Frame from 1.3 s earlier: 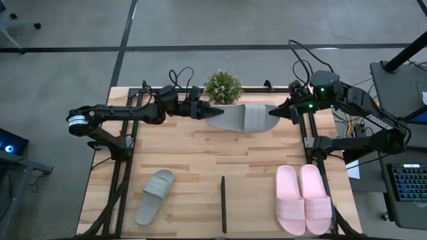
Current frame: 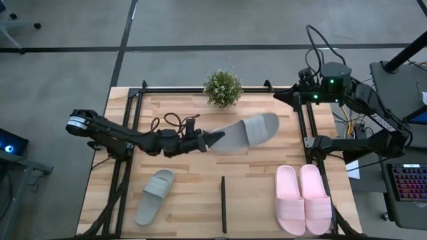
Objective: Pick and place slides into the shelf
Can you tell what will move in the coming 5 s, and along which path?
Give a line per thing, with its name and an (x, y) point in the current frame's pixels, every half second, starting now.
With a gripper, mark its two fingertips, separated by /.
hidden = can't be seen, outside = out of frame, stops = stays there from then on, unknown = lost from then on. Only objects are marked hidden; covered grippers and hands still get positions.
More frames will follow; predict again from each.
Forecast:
gray slide sandal: (244, 132) (241, 139) (238, 146) (234, 151) (228, 151) (230, 145) (236, 145) stops
robot's left gripper: (223, 133)/(224, 134) (218, 138)/(219, 138) (230, 155)/(231, 155) (216, 160)/(217, 160) (211, 161)/(212, 161) (213, 153)/(214, 153) (218, 155)/(219, 155) stops
robot's right gripper: (273, 97)/(275, 95) (273, 93)/(275, 91) (273, 94)/(275, 92) (272, 94)/(274, 92) (273, 102)/(274, 100) (277, 115)/(276, 113) (269, 115)/(268, 113) (264, 122)/(262, 121) (266, 118)/(263, 116) stops

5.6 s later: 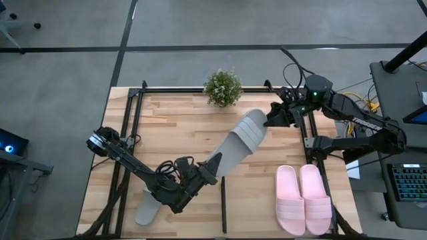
gray slide sandal: (238, 143) (238, 143) (245, 151) (257, 169) (265, 175) (272, 184) (272, 189) (269, 193) (267, 196) stops
robot's left gripper: (219, 153)/(220, 153) (219, 152)/(220, 152) (228, 160)/(230, 161) (231, 163)/(234, 166) (231, 160)/(235, 164) (235, 155)/(239, 159) (239, 154)/(242, 158) (238, 154)/(241, 158) stops
robot's right gripper: (263, 124)/(260, 122) (261, 123)/(260, 123) (264, 130)/(264, 130) (271, 141)/(271, 141) (277, 146)/(276, 146) (280, 154)/(279, 154) (277, 160)/(277, 160) (273, 165)/(273, 165) (270, 167)/(270, 167) stops

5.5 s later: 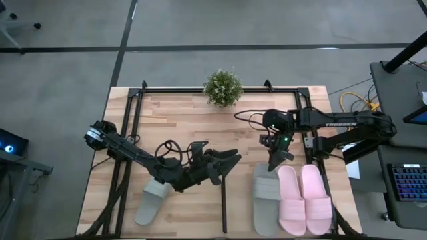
robot's left gripper: (237, 150)/(240, 155) (237, 150)/(240, 155) (237, 150)/(240, 155) (238, 151)/(241, 156) (239, 153)/(242, 159) (241, 155)/(243, 161) (239, 161)/(244, 169) (221, 158)/(226, 165) (206, 165)/(211, 168) (185, 168)/(191, 169) (174, 178)/(181, 178)
robot's right gripper: (270, 171)/(269, 171) (270, 172)/(270, 172) (268, 173)/(268, 173) (267, 176)/(267, 175) (266, 175)/(266, 175) (266, 174)/(265, 173) (265, 166)/(262, 164) (265, 157)/(262, 154) (266, 152)/(261, 149) (261, 148)/(257, 146) (259, 148)/(255, 145)

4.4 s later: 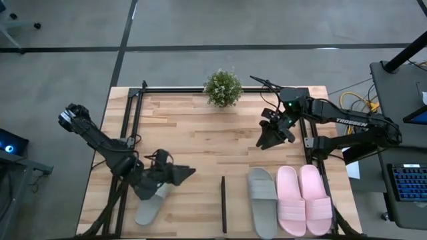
robot's left gripper: (190, 168)/(195, 170) (175, 175)/(182, 175) (178, 176)/(182, 176) (179, 172)/(182, 173) (159, 190)/(166, 194) (152, 196)/(155, 205) (150, 189)/(152, 199) (152, 188)/(154, 197) (155, 191)/(156, 201) (155, 188)/(157, 197) (159, 182)/(161, 191)
robot's right gripper: (261, 149)/(257, 146) (259, 148)/(256, 146) (258, 147)/(255, 145) (258, 147)/(255, 145) (258, 147)/(255, 145) (257, 146)/(254, 144) (255, 145)/(253, 143) (254, 144)/(252, 142) stops

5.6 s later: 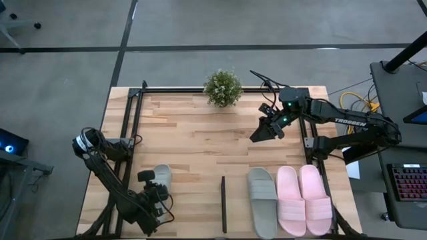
gray slide sandal: (159, 193) (159, 194) (166, 190) (176, 183) (186, 177) (196, 167) (205, 163) (207, 160) (209, 158) stops
robot's left gripper: (160, 188)/(160, 189) (159, 189)/(159, 189) (166, 187)/(166, 187) (172, 178)/(172, 178) (185, 168)/(185, 168) (195, 155)/(195, 155) (208, 152)/(208, 152) (208, 150)/(208, 150) (209, 147)/(209, 147) (213, 146)/(213, 146) (213, 145)/(213, 145)
robot's right gripper: (252, 141)/(250, 139) (251, 140)/(250, 138) (251, 140)/(250, 138) (249, 142)/(248, 141) (244, 139)/(244, 139) (242, 136)/(242, 136) (240, 131)/(241, 132) (229, 129)/(230, 132) (226, 133)/(228, 135) stops

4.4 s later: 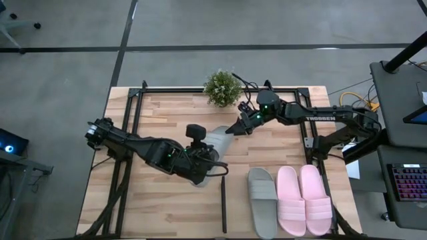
gray slide sandal: (211, 156) (211, 156) (212, 157) (213, 158) (216, 160) (220, 165) (235, 181) (239, 189) (242, 195) stops
robot's left gripper: (212, 146)/(212, 146) (213, 145)/(213, 145) (213, 145)/(213, 145) (214, 147)/(214, 149) (212, 135)/(216, 149) (214, 127)/(221, 141) (215, 128)/(221, 141) (216, 127)/(223, 140) (217, 122)/(224, 134) (218, 119)/(226, 131) (218, 114)/(226, 126)
robot's right gripper: (226, 132)/(228, 135) (226, 133)/(227, 134) (226, 133)/(226, 133) (227, 133)/(227, 133) (229, 137)/(229, 137) (231, 141)/(231, 141) (243, 154)/(243, 154) (247, 164)/(247, 163) (247, 167)/(247, 166) stops

